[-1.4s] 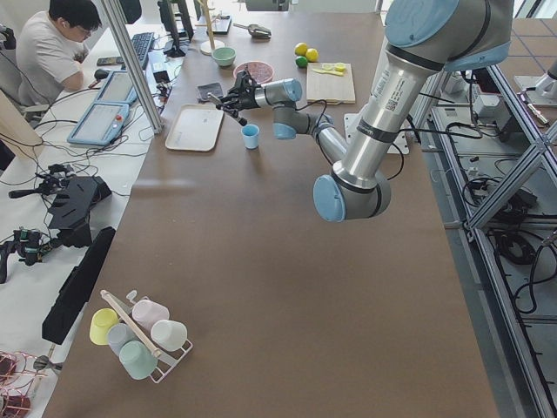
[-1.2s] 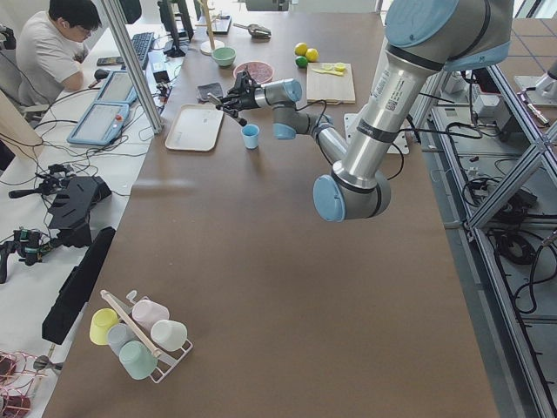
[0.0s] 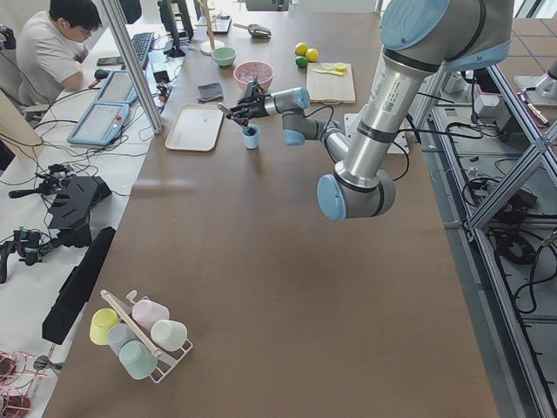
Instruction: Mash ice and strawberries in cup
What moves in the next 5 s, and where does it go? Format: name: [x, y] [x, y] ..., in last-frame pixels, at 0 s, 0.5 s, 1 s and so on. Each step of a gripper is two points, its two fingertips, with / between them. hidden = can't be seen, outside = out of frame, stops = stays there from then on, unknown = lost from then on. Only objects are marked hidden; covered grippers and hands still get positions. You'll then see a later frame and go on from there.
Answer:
steel muddler with black tip: [236, 120] [238, 117] [235, 112] [232, 107] [237, 116] [230, 116] [221, 115] [213, 113] [208, 160] [221, 208] [237, 248]
robot's left gripper: [228, 119]/[229, 113] [228, 117]/[230, 112] [223, 102]/[225, 97] [222, 109]/[224, 104] [227, 114]/[229, 109] [229, 119]/[231, 114] [226, 111]/[228, 105] [203, 107]/[206, 102] [192, 155]/[194, 149] [207, 217]/[209, 210] [223, 249]/[226, 242]

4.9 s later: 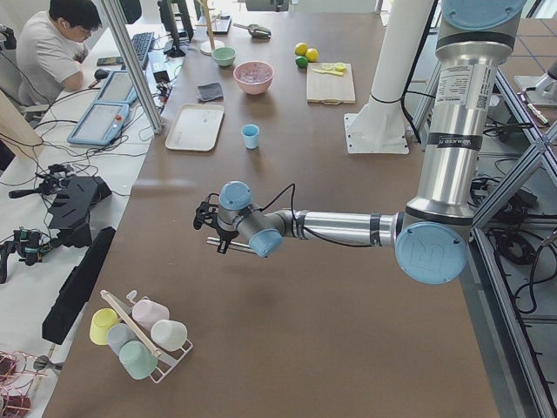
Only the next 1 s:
robot's left gripper: [222, 248]/[225, 241] [222, 247]/[226, 236] [189, 232]/[196, 207]

